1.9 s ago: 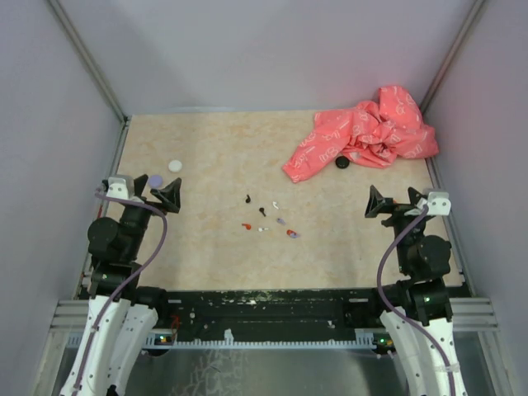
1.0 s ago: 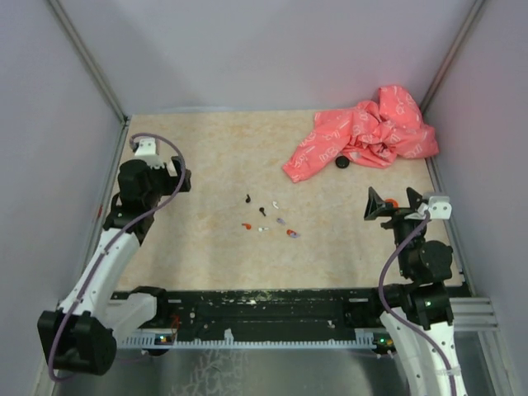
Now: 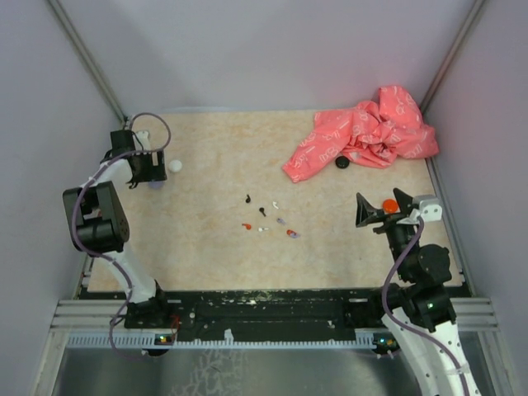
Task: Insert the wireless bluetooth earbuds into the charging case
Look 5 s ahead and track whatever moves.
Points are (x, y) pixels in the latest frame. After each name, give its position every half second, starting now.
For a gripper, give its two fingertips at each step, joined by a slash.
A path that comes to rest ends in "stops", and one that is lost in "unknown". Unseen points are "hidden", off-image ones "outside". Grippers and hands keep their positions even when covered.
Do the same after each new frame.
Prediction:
purple charging case: (154, 181) (154, 181) hidden hidden hidden hidden hidden (251, 201) (261, 202) (267, 203) (267, 203)
robot's left gripper: (141, 180)/(165, 178) (145, 182)/(166, 182) (149, 183)/(166, 183) (153, 183)/(166, 183) (159, 182)/(172, 183) (187, 181)/(199, 185) (221, 189)/(233, 194) (248, 198)/(259, 208) (264, 195)/(274, 208) stops
robot's right gripper: (359, 192)/(394, 187) (357, 193)/(392, 187) (356, 193)/(391, 187) (355, 193)/(390, 187) (355, 194)/(390, 187) (348, 195)/(381, 187) (323, 198)/(350, 189) (295, 191)/(314, 185) (272, 197)/(286, 190) (265, 200)/(274, 195) (267, 200)/(271, 198)

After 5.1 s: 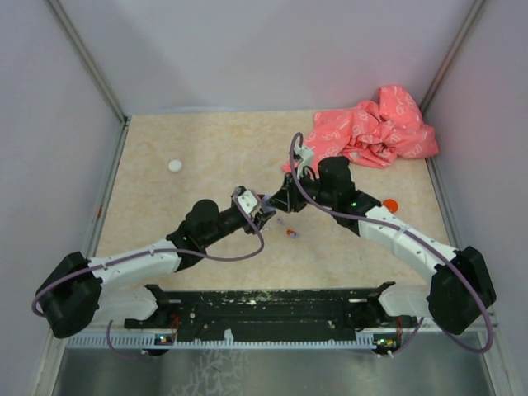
purple charging case: (267, 203) (267, 204) (270, 215) (269, 222) (267, 225) (266, 225) (259, 225) (248, 225) (241, 221) (238, 217) (237, 214)
robot's left gripper: (266, 197)/(276, 211) (256, 197)/(269, 218) (260, 207)/(265, 225) (268, 219)/(269, 229) (269, 226)/(269, 232) (268, 226)/(268, 232) (264, 229)/(264, 235) (256, 224)/(258, 230) (239, 218)/(242, 222) stops
robot's right gripper: (267, 202)/(271, 199) (268, 203)/(270, 199) (270, 213)/(271, 208) (267, 223)/(267, 217) (266, 226)/(266, 221) (266, 228)/(267, 219) (266, 221)/(268, 209) (265, 215)/(269, 202) (275, 216)/(284, 207) (285, 224)/(291, 219) (288, 233)/(294, 231)

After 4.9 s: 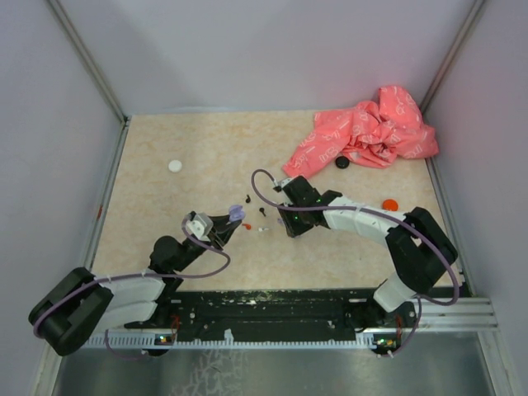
purple earbud: hidden hidden (308, 265) (312, 270) (313, 270) hidden hidden hidden hidden hidden (316, 252)
robot's right gripper: (289, 233)/(294, 230) (288, 235)/(293, 233) (286, 235)/(290, 233) (289, 235)/(297, 231) (311, 262)/(321, 259) (311, 274)/(319, 271) (313, 273)/(319, 272) (309, 259)/(314, 257) (315, 255)/(322, 252) (322, 250)/(330, 247) (314, 245)/(323, 244)

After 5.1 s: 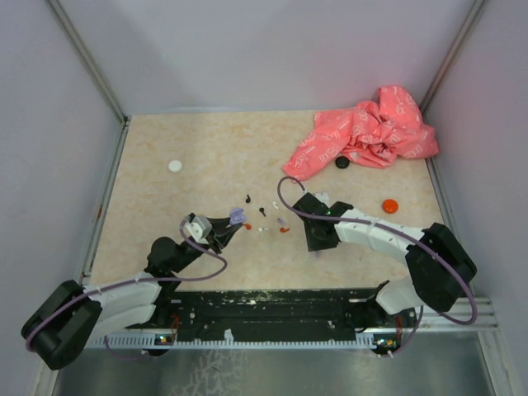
purple charging case: (237, 216) (237, 216) (237, 216) (238, 217) (240, 215) (243, 207) (244, 209) (243, 208) (243, 208) (242, 207) (239, 206)
robot's left gripper: (238, 218)/(242, 223) (238, 219)/(242, 223) (238, 219)/(242, 223) (239, 218)/(242, 223) (241, 216)/(245, 221) (245, 208)/(248, 213) (247, 209)/(250, 215) (247, 209)/(250, 215) (247, 209)/(250, 215) (247, 209)/(250, 215) (242, 207)/(246, 213)
robot's right gripper: (315, 248)/(323, 246) (313, 249)/(321, 249) (314, 248)/(319, 248) (300, 232)/(304, 231) (275, 197)/(279, 195) (259, 196)/(262, 193) (251, 199)/(253, 195) (244, 205)/(246, 201) (246, 204)/(249, 200) (246, 207)/(250, 201) (248, 204)/(257, 193)

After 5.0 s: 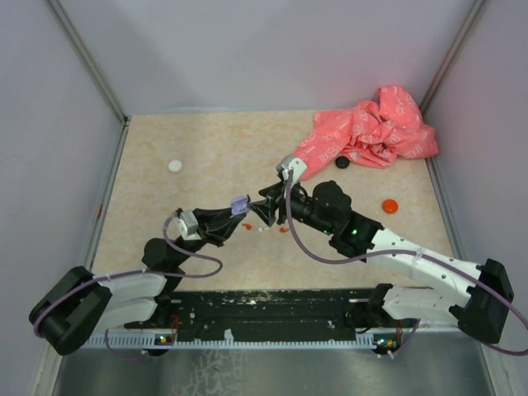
purple charging case: (239, 205) (232, 205) (228, 206) (228, 208) (228, 209) (230, 209) (233, 204) (239, 197) stops
robot's left gripper: (242, 207)/(245, 212) (232, 207)/(236, 211) (228, 208)/(233, 212) (229, 210)/(233, 213) (229, 211)/(233, 214) (231, 212)/(235, 215) (232, 208)/(237, 211) (241, 196)/(245, 202) stops
robot's right gripper: (249, 203)/(259, 191) (268, 208)/(279, 200) (275, 224)/(284, 218) (276, 220)/(281, 217) (279, 221)/(283, 218) (280, 221)/(283, 219) (270, 192)/(273, 190) (256, 185)/(258, 182) (241, 195)/(243, 191) (236, 196)/(238, 193) (237, 197)/(239, 194)

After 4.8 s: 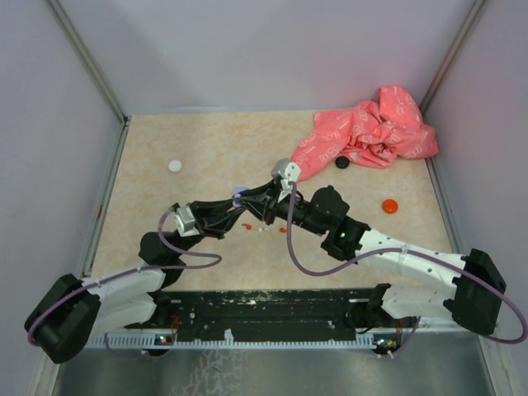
purple charging case: (240, 196) (239, 195) (237, 195) (236, 194) (236, 193) (235, 192) (234, 193) (238, 198) (245, 209) (249, 214) (248, 212)
robot's left gripper: (243, 198)/(247, 204) (242, 197)/(246, 203) (241, 196)/(245, 202) (239, 194)/(243, 200) (239, 193)/(243, 199) (238, 194)/(242, 199) (237, 195)/(241, 200) (239, 198)/(243, 203) (249, 211)/(251, 217) (251, 215)/(254, 221) (248, 211)/(251, 216)
robot's right gripper: (236, 197)/(238, 193) (237, 197)/(239, 194) (238, 197)/(240, 194) (238, 198)/(240, 195) (234, 198)/(238, 194) (232, 202)/(237, 196) (228, 207)/(235, 199) (232, 214)/(242, 201) (247, 209)/(258, 188) (246, 225)/(250, 206) (254, 227)/(258, 206)

